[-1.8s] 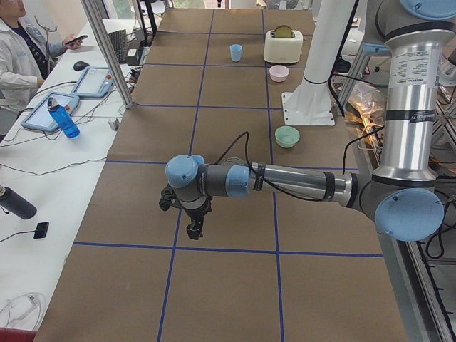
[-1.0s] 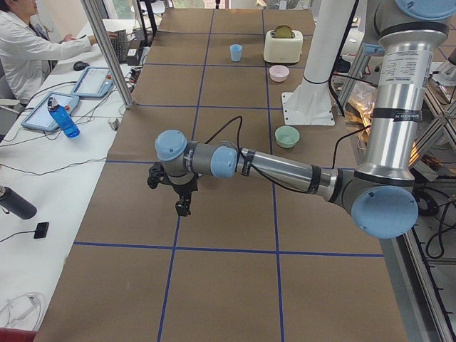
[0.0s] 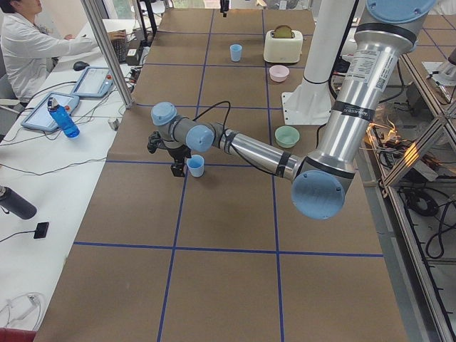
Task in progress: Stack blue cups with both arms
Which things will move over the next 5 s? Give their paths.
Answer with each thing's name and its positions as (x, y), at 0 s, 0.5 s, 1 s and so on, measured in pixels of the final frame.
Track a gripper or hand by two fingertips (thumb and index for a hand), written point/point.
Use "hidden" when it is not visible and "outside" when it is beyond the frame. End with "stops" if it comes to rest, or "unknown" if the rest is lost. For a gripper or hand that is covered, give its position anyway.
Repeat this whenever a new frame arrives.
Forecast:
light blue cup: (196, 165) (196, 165) (197, 165) (199, 156) (201, 137) (206, 119) (215, 107) (219, 104) (223, 101) (227, 98) (226, 98)
left gripper: (176, 176)/(182, 176) (180, 174)/(186, 174) (184, 172)/(190, 172) (189, 162)/(195, 161) (195, 142)/(200, 142) (202, 124)/(206, 124) (213, 112)/(215, 112) (217, 109)/(220, 109) (221, 106)/(224, 106) (225, 102)/(228, 102) (224, 102)/(227, 102)
right gripper: (224, 17)/(225, 16) (229, 22)/(229, 20) (233, 27)/(234, 25) (236, 31)/(236, 29) (236, 34)/(236, 32) (236, 38)/(236, 36) (232, 41)/(232, 39) (233, 43)/(233, 41) (234, 46)/(234, 44) stops
hand on the left: (119, 35)/(126, 33) (86, 57)/(91, 58) (53, 79)/(57, 82) (36, 90)/(38, 95) outside outside outside outside outside outside outside

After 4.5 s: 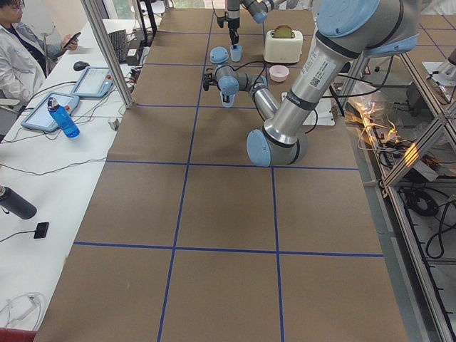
light blue cup: (236, 53) (234, 51) (231, 50) (229, 49) (224, 48) (220, 47) (221, 59) (221, 68) (222, 75) (222, 83) (221, 85)
left gripper: (225, 102)/(229, 102) (224, 102)/(227, 102) (222, 103)/(226, 103) (220, 104)/(224, 104) (217, 105)/(220, 105) (213, 106)/(217, 106) (200, 118)/(205, 119) (194, 128)/(199, 129) (190, 137)/(195, 138) (185, 146)/(191, 148) (185, 147)/(191, 148)
right gripper: (235, 48)/(235, 46) (233, 47)/(233, 45) (231, 45)/(231, 43) (228, 44)/(228, 42) (224, 43)/(224, 41) (219, 42)/(219, 40) (220, 53)/(220, 51) (221, 62)/(221, 60) (222, 70)/(222, 68) (222, 77)/(222, 75) (221, 79)/(221, 77)

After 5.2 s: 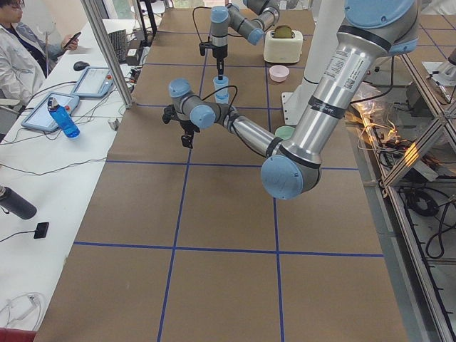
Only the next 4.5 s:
light blue cup: (221, 86) (221, 91) (221, 96) stops
left gripper: (185, 147)/(191, 148) (185, 147)/(191, 148) (185, 147)/(191, 148) (179, 148)/(186, 150) (172, 151)/(178, 152) (157, 167)/(166, 168) (146, 192)/(155, 193) (146, 221)/(157, 221) (161, 234)/(171, 232) (176, 248)/(186, 244)
right gripper: (221, 80)/(221, 78) (222, 81)/(222, 79) (222, 82)/(222, 80) (215, 74)/(215, 72) (205, 63)/(205, 60) (197, 43)/(198, 41) (195, 24)/(196, 22) (204, 13)/(204, 12) (211, 12)/(211, 10) (218, 10)/(218, 9)

